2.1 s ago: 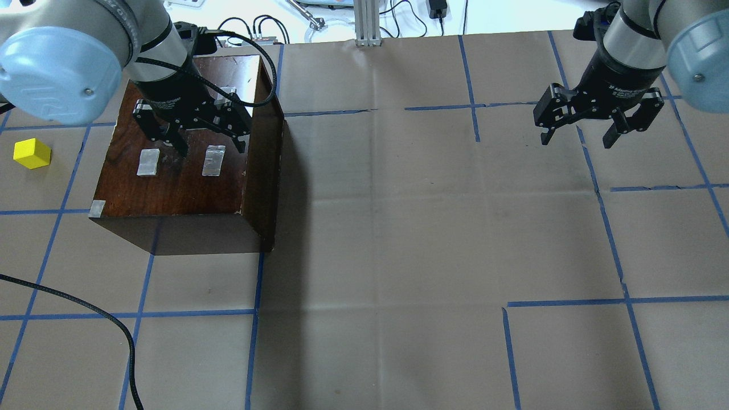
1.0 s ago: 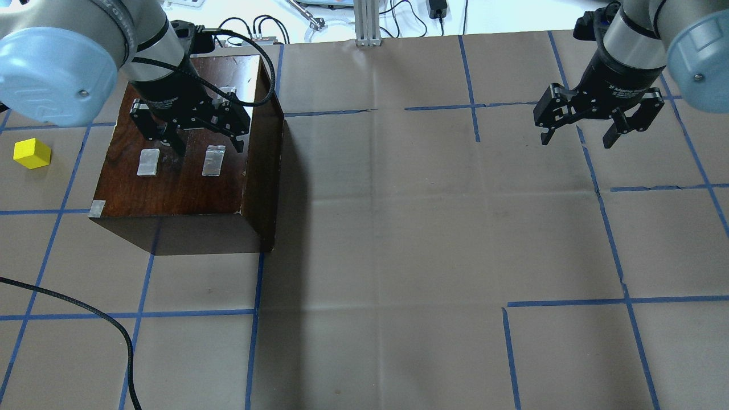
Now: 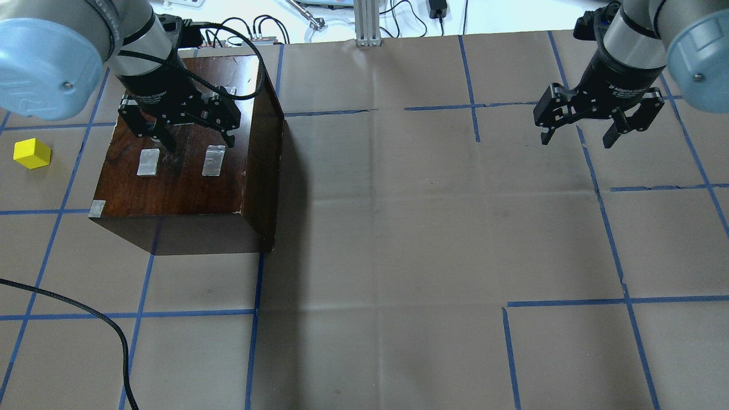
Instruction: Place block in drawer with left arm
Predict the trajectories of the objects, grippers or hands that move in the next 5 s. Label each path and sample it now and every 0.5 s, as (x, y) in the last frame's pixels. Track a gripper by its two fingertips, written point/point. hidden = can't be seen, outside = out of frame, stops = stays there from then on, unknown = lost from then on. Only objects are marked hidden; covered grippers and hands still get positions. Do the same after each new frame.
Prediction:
robot's left gripper: (177, 148)/(231, 143) (133, 144)/(185, 136) (64, 153)/(113, 143) (27, 160)/(72, 148) (59, 159)/(95, 148) (79, 153)/(110, 142) (84, 150)/(114, 138) stops

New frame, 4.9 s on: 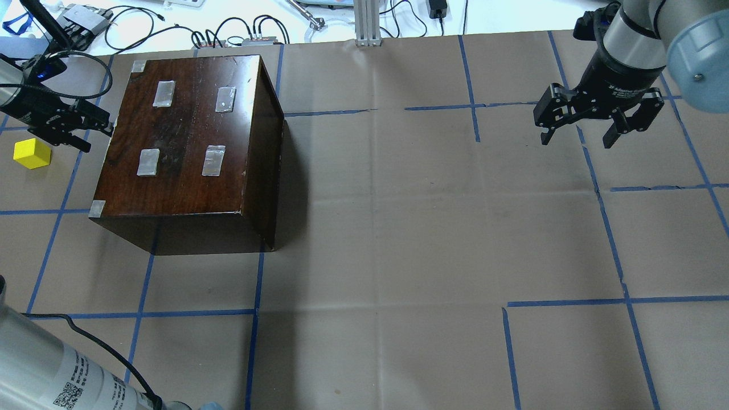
wooden drawer: (178, 151) (162, 152) (146, 153) (137, 153) (126, 154) (119, 155) stops
robot's left gripper: (91, 148)/(120, 137) (73, 155)/(103, 144) (51, 160)/(83, 149) (37, 162)/(70, 152) (27, 167)/(60, 157) (18, 166)/(52, 157) (10, 168)/(43, 160) (2, 162)/(36, 155) outside/(29, 143) (2, 142)/(35, 139) (11, 143)/(43, 139)

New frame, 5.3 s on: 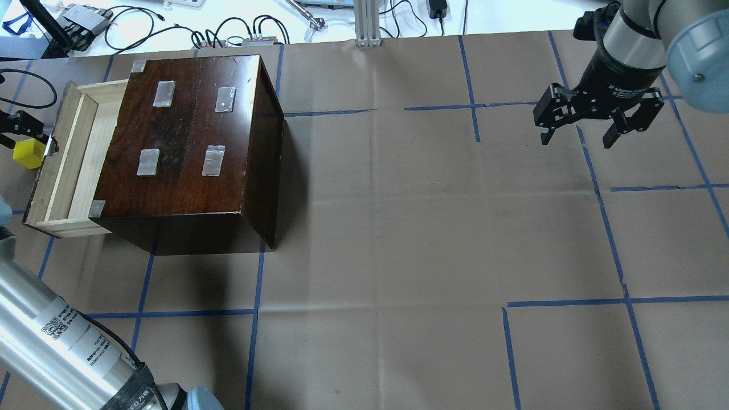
yellow block: (31, 153) (29, 154) (29, 155) (24, 152) (18, 149) (13, 146) (18, 150) (47, 155) (83, 160) (86, 158) (88, 159)
robot's left gripper: (15, 145)/(46, 141) (7, 147)/(39, 143) (11, 151)/(42, 147) (16, 154)/(46, 150) (22, 155)/(42, 152) outside outside/(5, 134) (49, 159)/(73, 157) (83, 161)/(105, 157) stops

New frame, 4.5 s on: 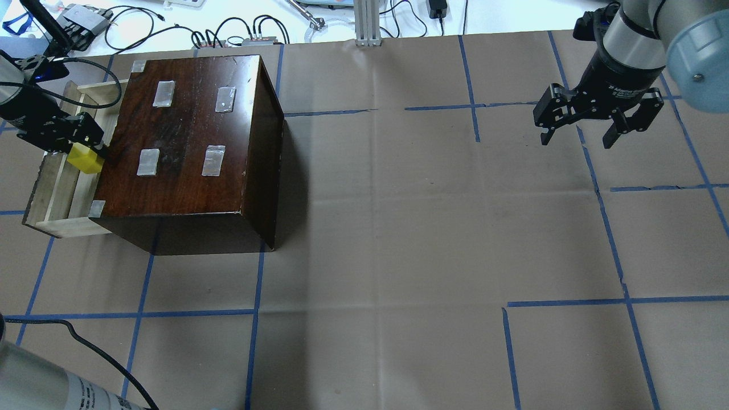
robot's left gripper: (86, 159)/(108, 155) (87, 157)/(109, 154) (82, 156)/(109, 152) (60, 140)/(97, 136) (60, 120)/(107, 117) (118, 132)/(172, 127) (164, 165)/(220, 162) (167, 169)/(222, 166) stops

